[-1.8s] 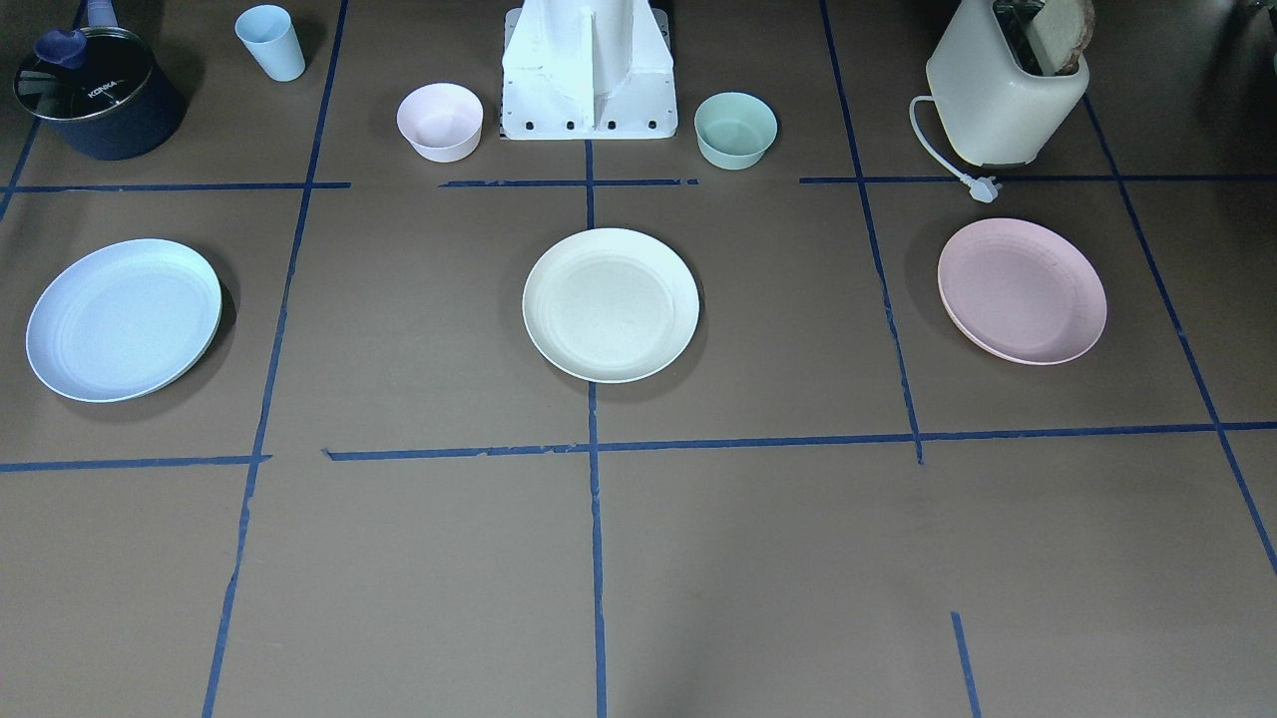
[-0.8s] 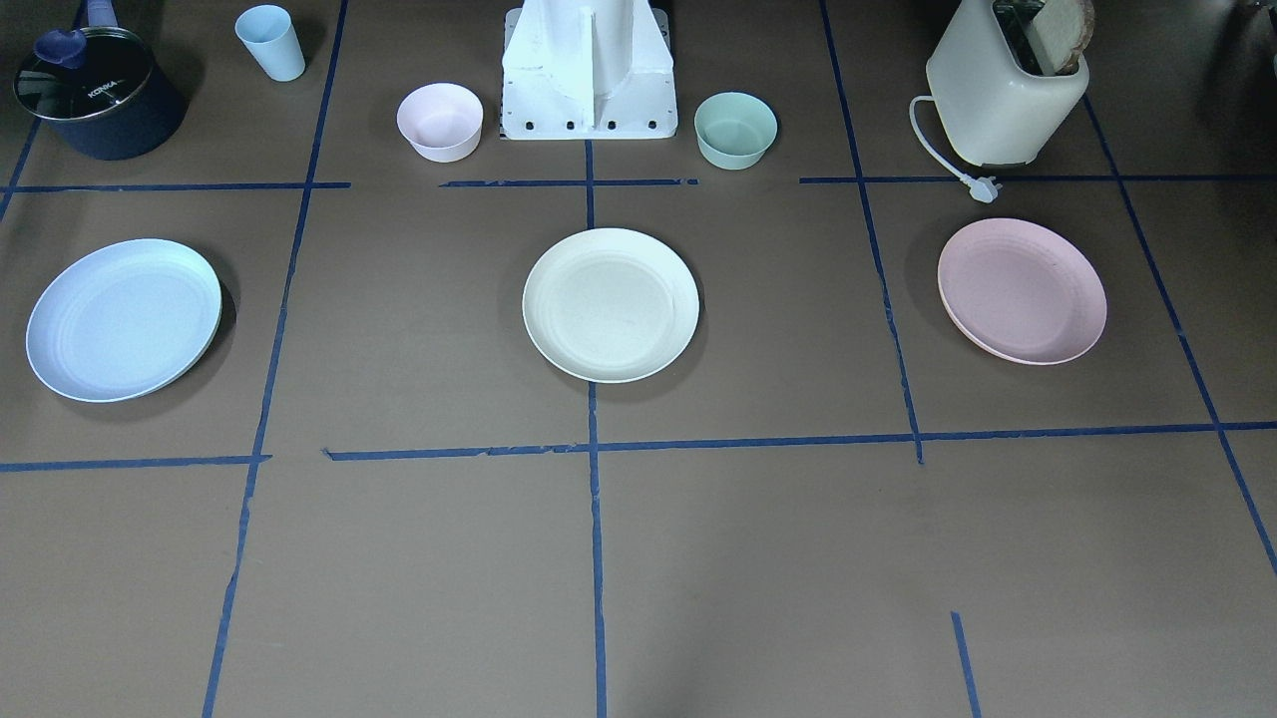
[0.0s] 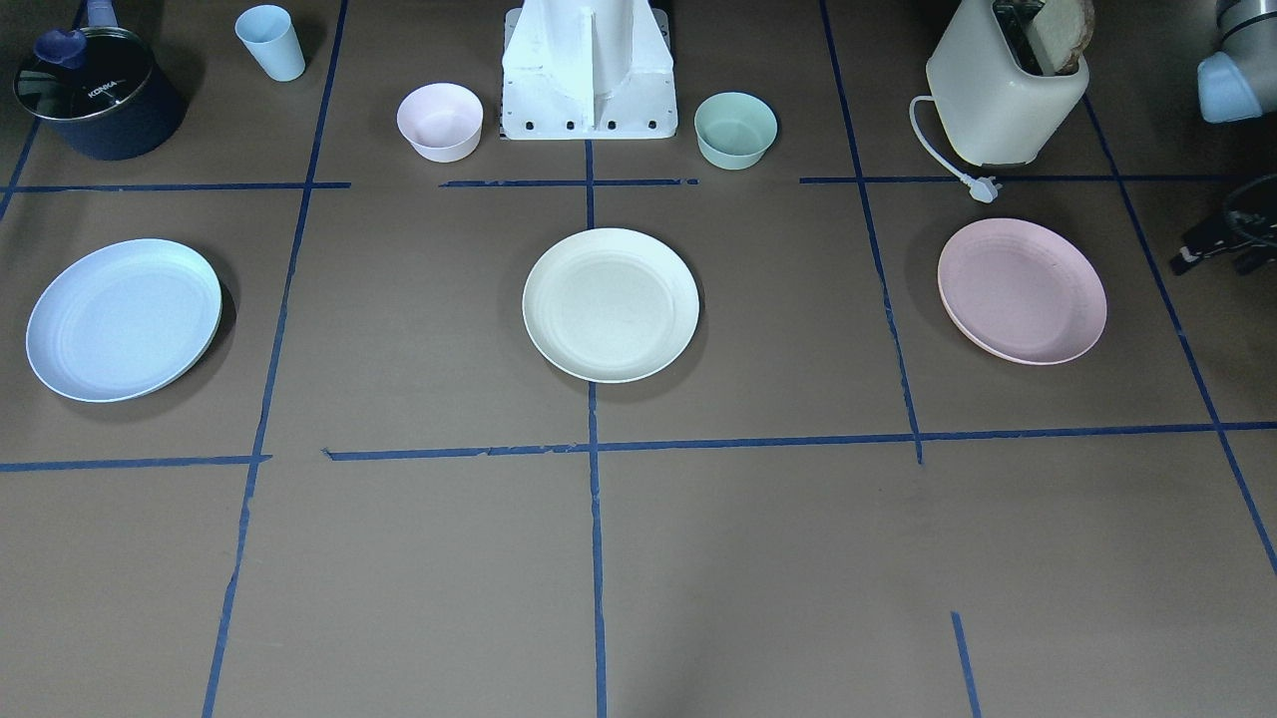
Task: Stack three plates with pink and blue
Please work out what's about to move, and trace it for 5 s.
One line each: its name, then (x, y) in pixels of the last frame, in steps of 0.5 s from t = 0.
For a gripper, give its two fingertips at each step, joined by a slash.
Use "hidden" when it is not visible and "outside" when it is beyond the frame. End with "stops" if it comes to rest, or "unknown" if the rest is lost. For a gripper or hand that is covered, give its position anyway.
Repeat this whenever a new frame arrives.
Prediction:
pink plate: (1022, 291) (1022, 291) (1022, 291) (1021, 291) (1020, 289) (1016, 291) (1001, 310) (841, 312) (649, 311) (618, 311) (616, 310)
robot's left gripper: (1230, 272)/(1170, 271) (1150, 285)/(1097, 286) (1117, 289)/(1065, 291) (1103, 290)/(1065, 292) (1077, 283)/(1073, 283) (1105, 262)/(1103, 262) (1075, 284)/(1073, 284) (881, 303)/(878, 303) (706, 282)/(703, 283) (688, 272)/(685, 272) (697, 267)/(684, 269)

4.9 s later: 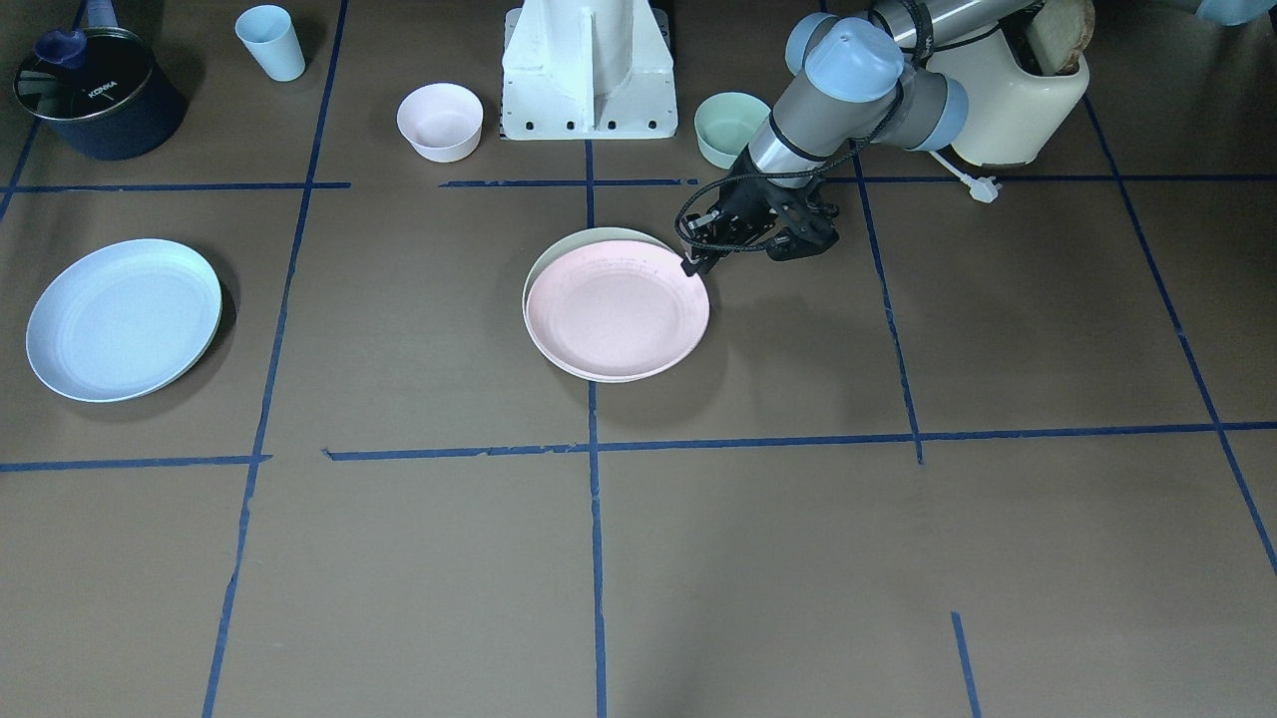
light blue plate: (124, 319) (124, 319) (124, 319) (124, 319) (124, 319) (116, 319) (129, 323) (137, 318) (239, 303) (489, 289) (539, 278)
robot's left gripper: (694, 269)/(687, 270) (717, 232)/(668, 239) (755, 181)/(693, 186) (804, 164)/(737, 168) (834, 172)/(766, 177) (852, 178)/(783, 184) (856, 180)/(787, 186) (935, 198)/(859, 204) (1077, 226)/(991, 228) (1184, 260)/(1097, 256) (1249, 289)/(1165, 279)
robot's right gripper: outside outside (28, 321)/outside (56, 322)/outside (61, 322)/outside (54, 328)/(20, 329) (46, 324)/(40, 325) (37, 312)/(34, 312) (152, 312)/(148, 312) (383, 277)/(379, 277) (486, 254)/(482, 254)

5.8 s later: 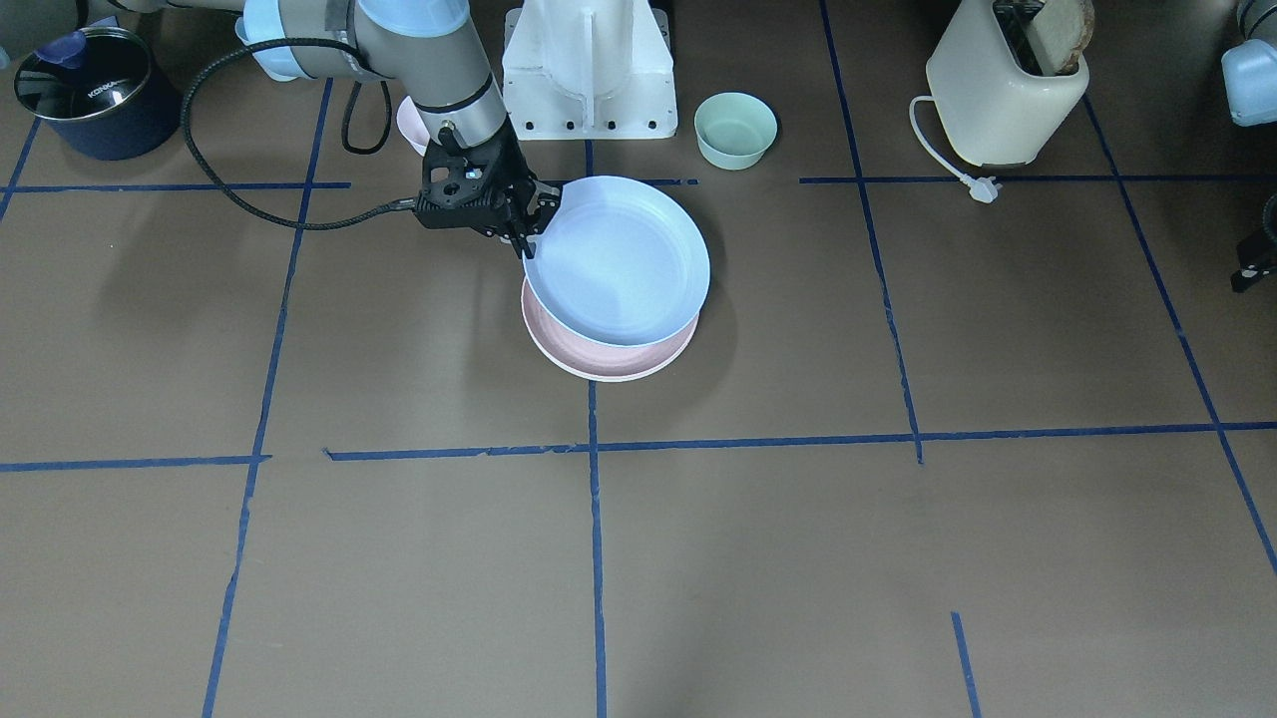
light blue plate: (617, 261) (609, 290) stops
robot's left gripper: outside/(1230, 288) outside/(1231, 287) outside/(1233, 287) outside outside outside stops
robot's right gripper: (528, 253)/(525, 253) (528, 261)/(523, 261) (541, 260)/(480, 262) (422, 283)/(339, 289) (214, 325)/(118, 340) (31, 313)/outside outside outside stops

